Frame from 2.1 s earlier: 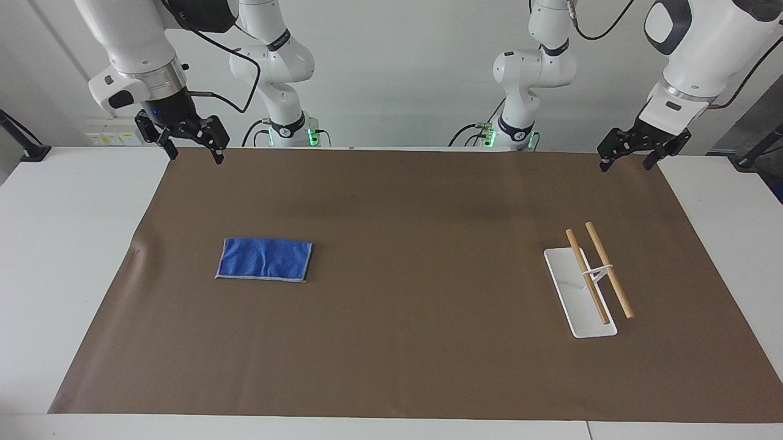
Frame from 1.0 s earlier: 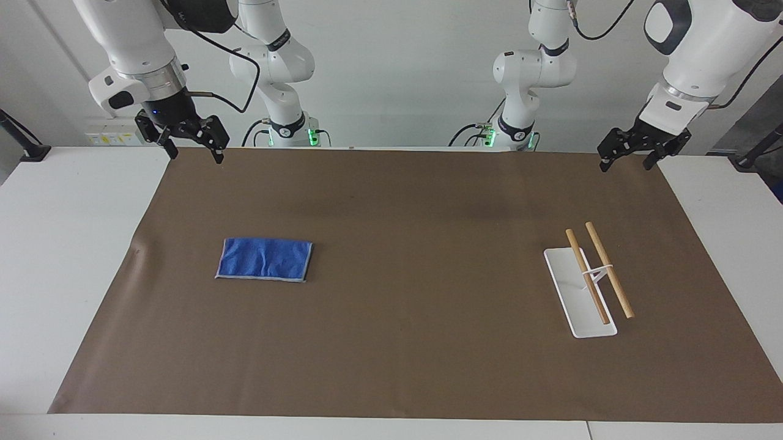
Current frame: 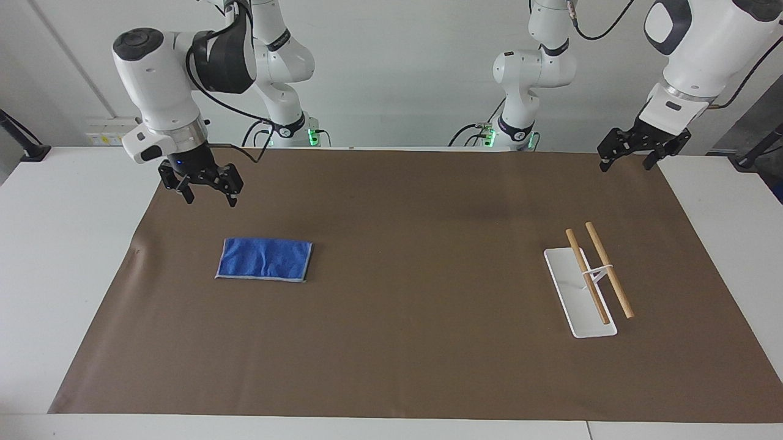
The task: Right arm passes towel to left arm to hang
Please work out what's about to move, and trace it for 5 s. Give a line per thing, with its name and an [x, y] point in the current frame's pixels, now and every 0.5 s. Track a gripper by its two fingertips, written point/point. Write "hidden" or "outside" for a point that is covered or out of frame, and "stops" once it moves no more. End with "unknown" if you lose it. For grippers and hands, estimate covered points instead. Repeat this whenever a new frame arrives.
blue towel: [264, 259] [264, 259] [264, 259] [264, 259] [265, 261] [274, 264] [291, 268] [340, 260] [398, 238] [456, 213] [480, 204]
robot's left gripper: [606, 168]/[646, 166] [606, 168]/[646, 166] [606, 168]/[646, 166] [606, 168]/[646, 166] [606, 168]/[646, 166] [606, 168]/[646, 166] [606, 168]/[646, 166] [606, 168]/[646, 166] [601, 168]/[642, 166] [563, 173]/[600, 163] [554, 195]/[571, 177]
robot's right gripper: [192, 200]/[232, 203] [215, 244]/[250, 246] [227, 254]/[260, 255] [233, 258]/[265, 257] [244, 261]/[258, 261] [253, 262]/[259, 262] [275, 258]/[281, 257] [325, 249]/[330, 247] [385, 229]/[388, 227] [453, 198]/[455, 197] [467, 194]/[468, 194]

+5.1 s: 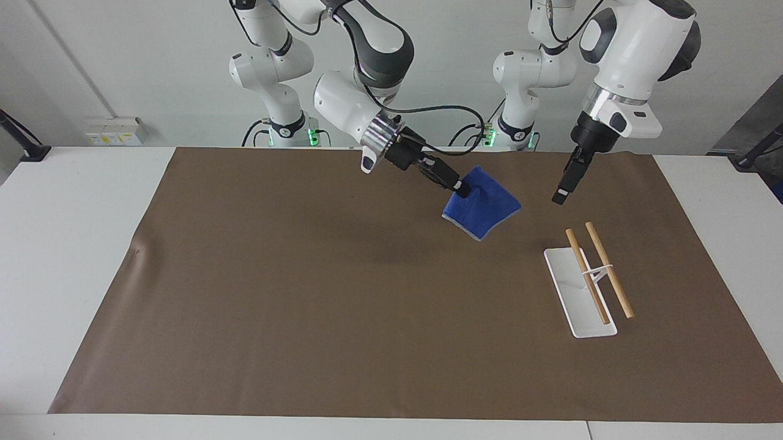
blue towel: [482, 204] [483, 204] [485, 205] [485, 203] [488, 204] [495, 210] [507, 226] [530, 227] [562, 241] [566, 248] [565, 253]
robot's left gripper: [559, 201]/[568, 182] [550, 219]/[538, 200] [532, 221]/[519, 202] [522, 226]/[512, 208] [513, 223]/[510, 217] [521, 223]/[521, 223] [532, 225]/[532, 225] [545, 230]/[545, 229] [584, 247]/[584, 247] [587, 256]/[587, 256] [584, 262]/[584, 261]
robot's right gripper: [468, 194]/[469, 194] [469, 195]/[470, 195] [472, 196]/[473, 196] [474, 194]/[475, 194] [475, 193]/[476, 193] [473, 195]/[474, 196] [441, 215]/[453, 208] [376, 255]/[401, 243] [341, 274]/[375, 258] [289, 284]/[327, 268] [256, 263]/[299, 253]

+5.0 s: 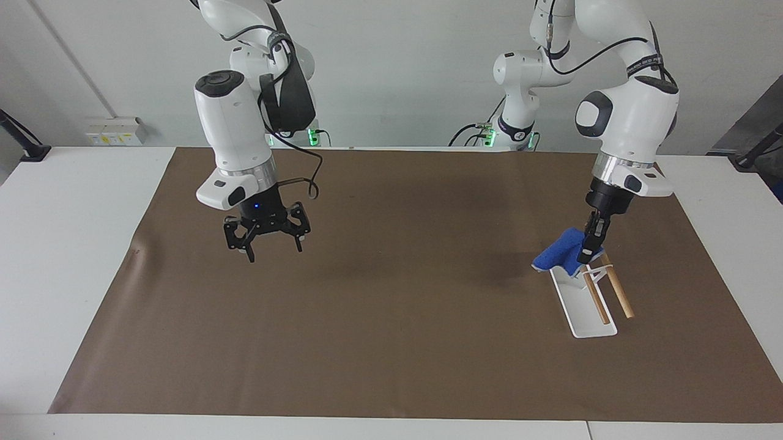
blue towel: [565, 253] [566, 259] [568, 263] [589, 268] [612, 269] [624, 268] [612, 270] [605, 272] [595, 275] stops
robot's left gripper: [584, 262]/[584, 261] [588, 264]/[588, 264] [585, 268]/[585, 268] [622, 274]/[622, 273] [654, 272]/[654, 271] [672, 270]/[672, 270] [656, 270]/[656, 269] [645, 269]/[646, 265] [637, 266]/[641, 248] [630, 255]/[644, 236] [634, 233]/[659, 217]
robot's right gripper: [254, 260]/[298, 250] [201, 207]/[246, 206] [179, 167]/[224, 170] [167, 158]/[211, 163] [169, 158]/[213, 162] stops

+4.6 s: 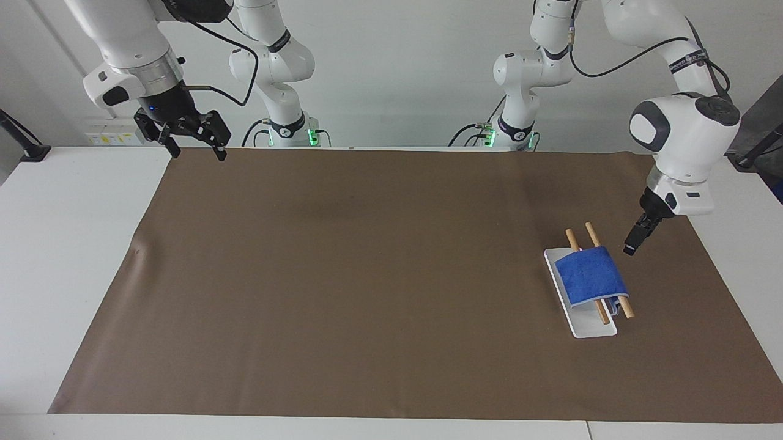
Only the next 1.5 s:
robot's left gripper: [631, 252]/[647, 233] [635, 229]/[661, 213] [619, 199]/[653, 186] [615, 179]/[650, 167]

